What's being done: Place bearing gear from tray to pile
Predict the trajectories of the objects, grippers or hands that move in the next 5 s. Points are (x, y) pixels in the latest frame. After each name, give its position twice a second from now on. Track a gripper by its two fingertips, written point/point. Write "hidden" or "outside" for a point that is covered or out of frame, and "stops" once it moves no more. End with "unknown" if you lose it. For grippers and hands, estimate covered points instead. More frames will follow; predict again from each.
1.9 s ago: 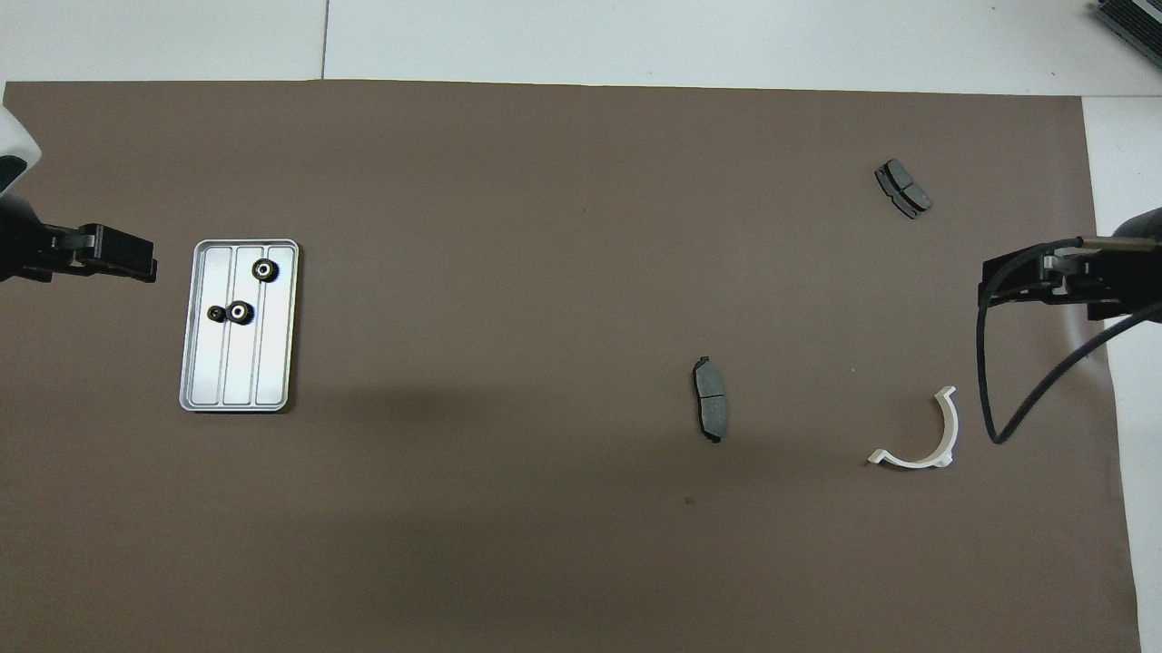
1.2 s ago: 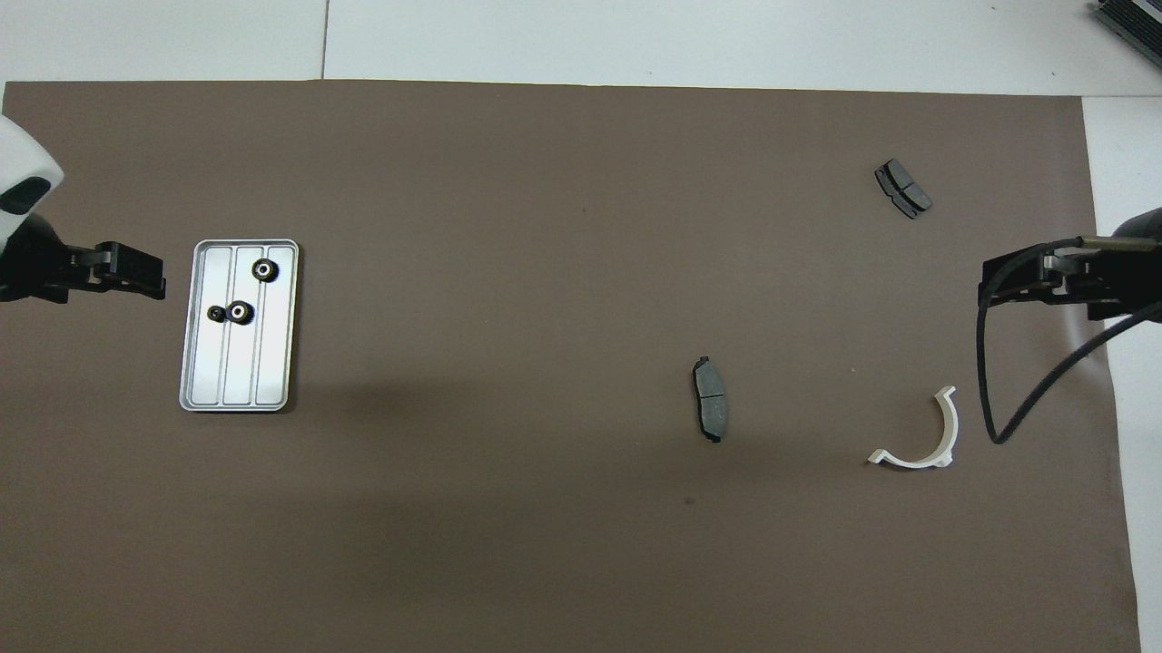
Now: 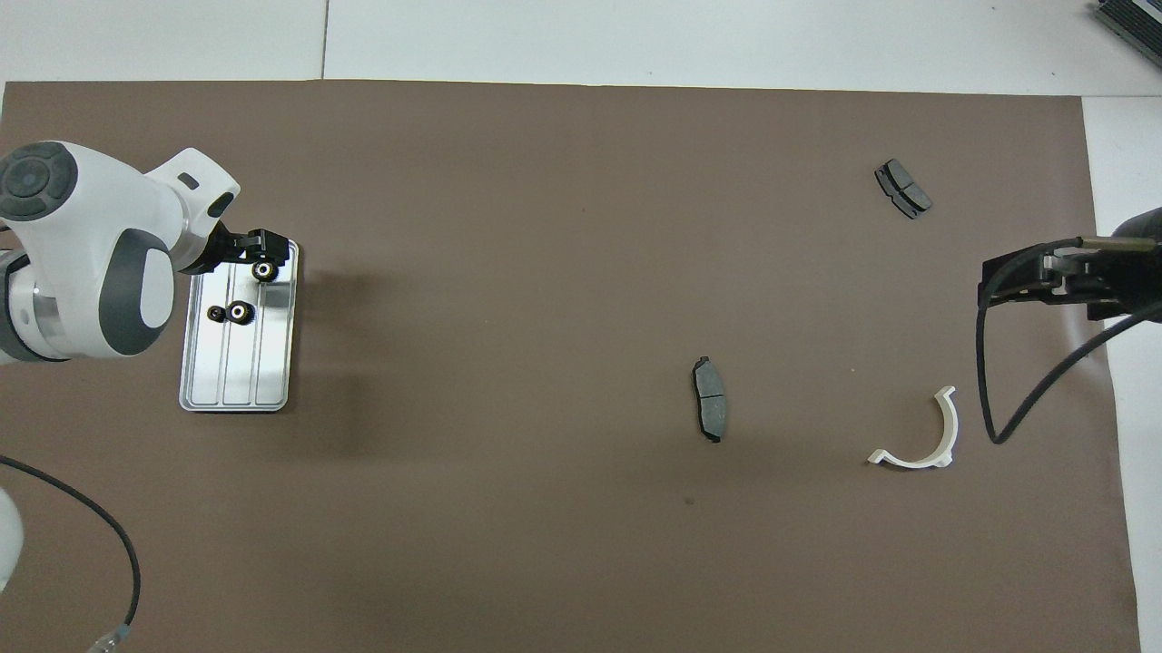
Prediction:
black bearing gear: (265, 270) (265, 270) (265, 270) (265, 270) (265, 270) (265, 270) (265, 270) (341, 264) (367, 265) hidden (552, 321)
robot's left gripper: (271, 256)/(207, 263) (263, 263)/(215, 269) (269, 264)/(225, 273) (273, 266)/(234, 275) (283, 265)/(248, 273) (280, 265)/(256, 271) (279, 266)/(256, 272) (342, 253)/(319, 262) (500, 283)/(478, 294) (564, 304)/(525, 323) (512, 268)/(465, 297)
robot's right gripper: (1090, 303)/(986, 292) (1090, 303)/(986, 292) (1090, 303)/(985, 292) (1089, 303)/(985, 292) (1089, 303)/(985, 292) (1090, 303)/(986, 292) (1089, 303)/(985, 292) (1089, 303)/(985, 292) (1082, 308)/(979, 298) (1066, 301)/(966, 291) (994, 292)/(899, 289)

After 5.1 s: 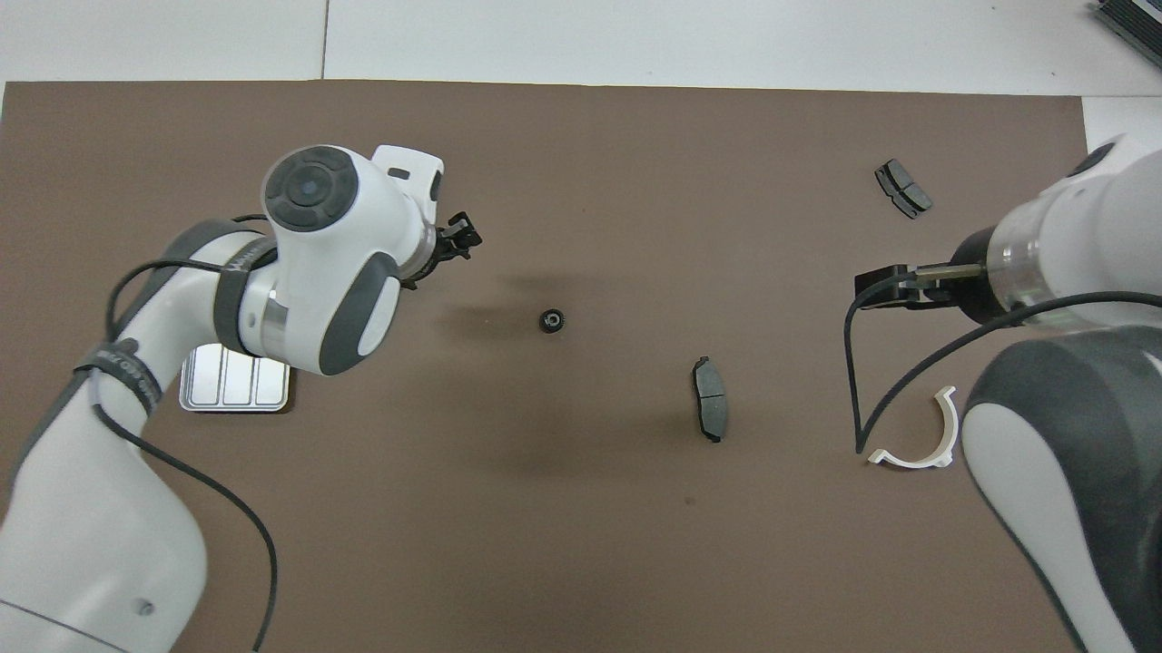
robot's left gripper: (464, 250)/(416, 279) (288, 247)/(233, 268) (270, 275)/(218, 291) (267, 287)/(220, 303) (269, 299)/(224, 315) (269, 301)/(222, 317) (207, 294)/(147, 323) (164, 287)/(103, 320) (95, 279)/(35, 316) (109, 272)/(54, 315) (182, 243)/(135, 287)
robot's right gripper: (955, 292)/(862, 295) (787, 290)/(705, 299) (673, 293)/(599, 296) (603, 294)/(533, 293) (597, 288)/(529, 287) (598, 290)/(530, 289) (584, 309)/(519, 310) (584, 310)/(521, 314) (585, 324)/(530, 328) (569, 324)/(548, 326) (615, 327)/(593, 328)

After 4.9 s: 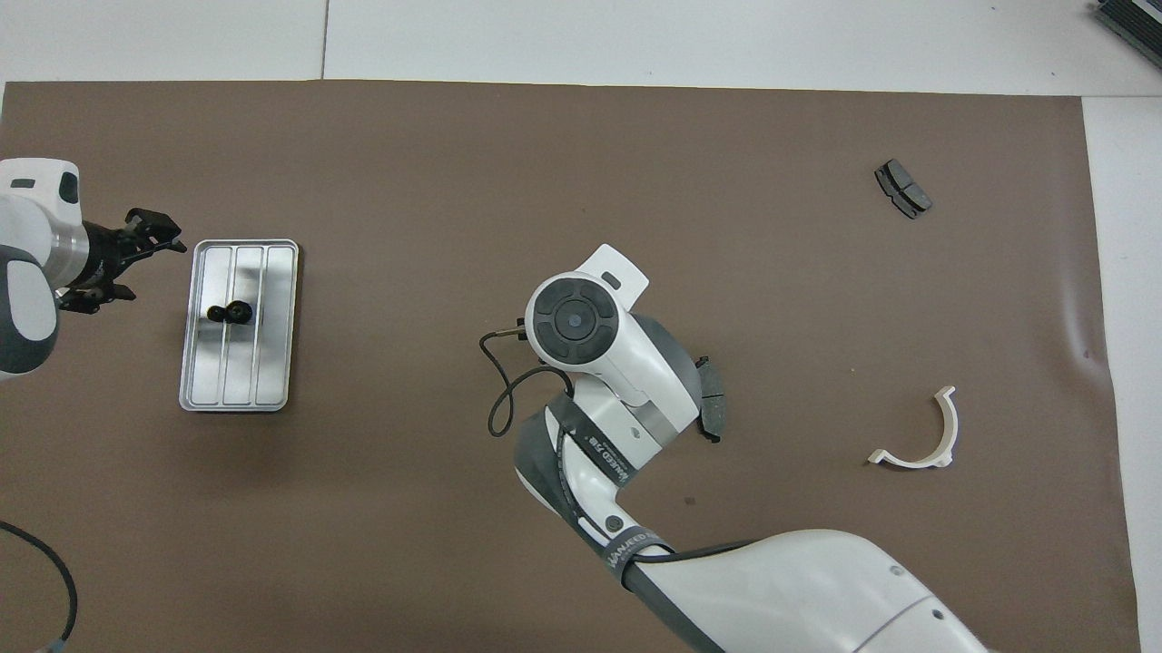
black bearing gear: (240, 312) (240, 312) (240, 312) (240, 312) (239, 312) (237, 312) (233, 308) (305, 256) hidden (483, 296) (483, 296)
robot's left gripper: (173, 244)/(125, 289) (251, 256)/(212, 292) (253, 285)/(216, 320) (255, 295)/(217, 329) (255, 301)/(223, 330) (248, 306)/(229, 323) (240, 290)/(222, 307) (339, 250)/(322, 269) (480, 283)/(454, 305) (444, 254)/(396, 300) (215, 245)/(163, 288)
robot's right gripper: (594, 323)/(572, 324) (713, 357)/(690, 354) (825, 327)/(803, 325) (909, 342)/(886, 340) (937, 341)/(887, 335) (973, 304)/(901, 297) (1025, 286)/(939, 275) (1058, 290)/(960, 282) (1039, 292)/(942, 286) (1034, 294)/(937, 289) (883, 285)/(794, 287)

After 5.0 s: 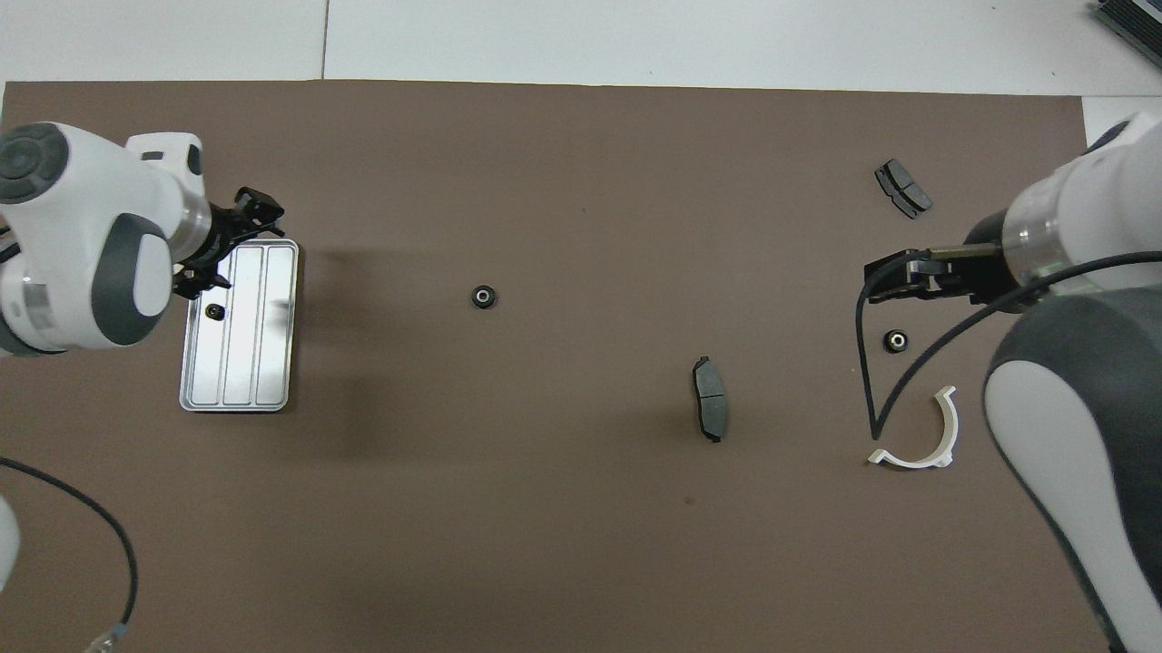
small black bearing gear: (216, 312) (216, 312) (216, 312) (216, 312) (216, 312) (216, 312) (237, 292) (271, 278) hidden hidden hidden
robot's left gripper: (217, 244)/(165, 288) (233, 281)/(180, 315) (239, 292)/(192, 321) (236, 298)/(201, 320) (232, 302)/(208, 317) (227, 304)/(213, 313) (225, 289)/(211, 298) (327, 271)/(314, 282) (468, 291)/(456, 302) (525, 304)/(503, 325) (461, 244)/(418, 295)
robot's right gripper: (887, 285)/(798, 287) (696, 285)/(617, 281) (603, 290)/(533, 282) (548, 296)/(483, 285) (537, 306)/(475, 297) (521, 302)/(474, 296) (507, 287)/(482, 285) (517, 248)/(491, 244) (631, 250)/(604, 249) (745, 282)/(719, 284) (786, 309)/(754, 309)

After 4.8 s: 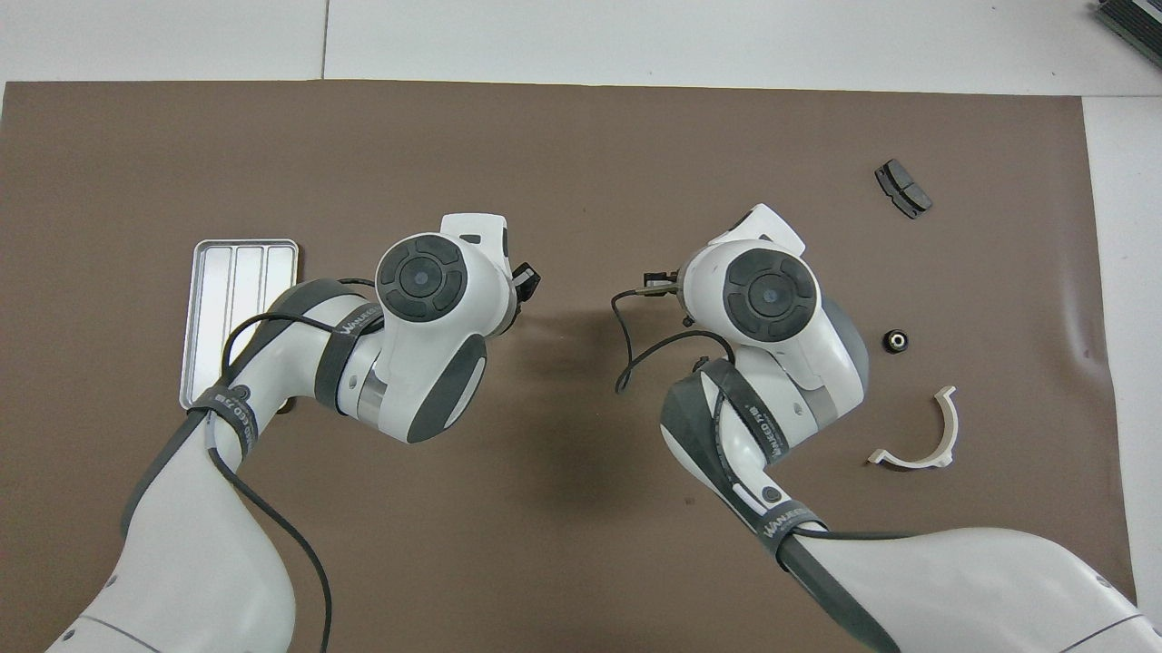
robot's left gripper: (513, 282)/(468, 328) (265, 205)/(209, 258) (99, 278)/(9, 313) (110, 325)/(15, 346) (112, 308)/(13, 321) (92, 293)/outside (93, 291)/outside (92, 292)/outside (104, 292)/(3, 305) stops
robot's right gripper: (779, 303)/(754, 304) (795, 303)/(732, 298) (720, 274)/(654, 265) (620, 282)/(555, 270) (578, 287)/(514, 278) (564, 307)/(503, 303) (549, 318)/(506, 316) (541, 319)/(503, 317) (525, 322)/(513, 322) (537, 316)/(508, 316) (532, 314)/(517, 314)

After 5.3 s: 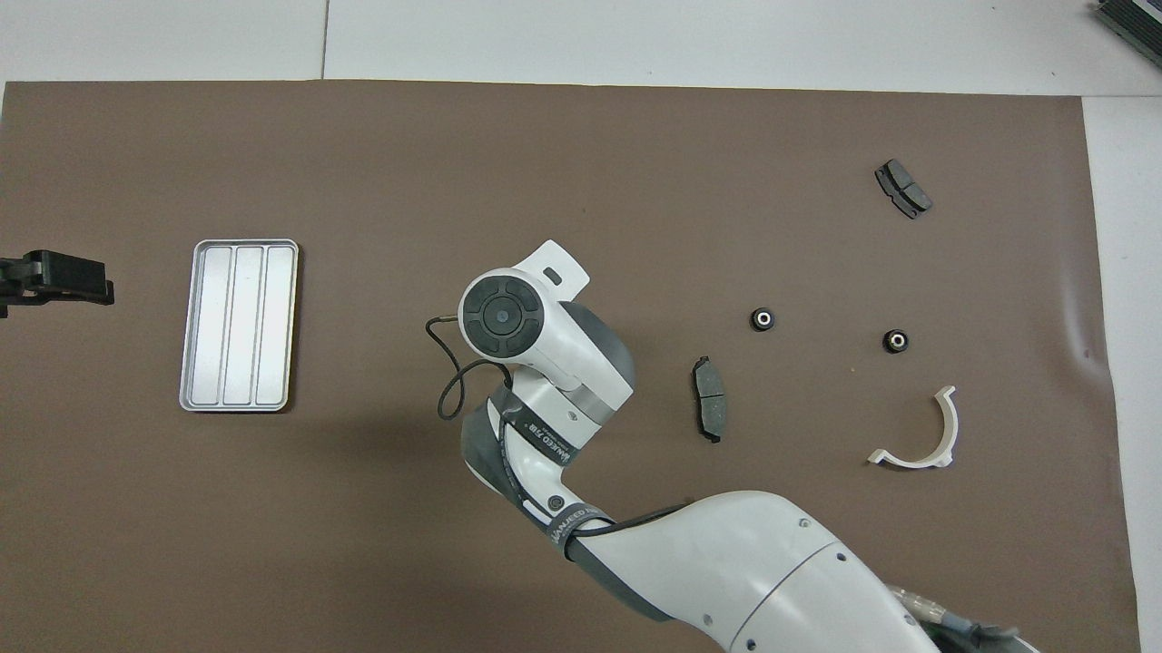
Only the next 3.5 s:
robot's left gripper: (99, 291)/outside (99, 291)/outside (99, 291)/outside (100, 291)/outside (100, 291)/outside (100, 291)/outside (114, 275)/(15, 282) (116, 273)/(18, 281)
robot's right gripper: (536, 309)/(521, 309) (634, 251)/(618, 249) (797, 234)/(779, 235) (853, 220)/(789, 224) (927, 202)/(850, 201) (1028, 240)/(932, 236) (1039, 292)/(940, 288) (1035, 296)/(938, 291)

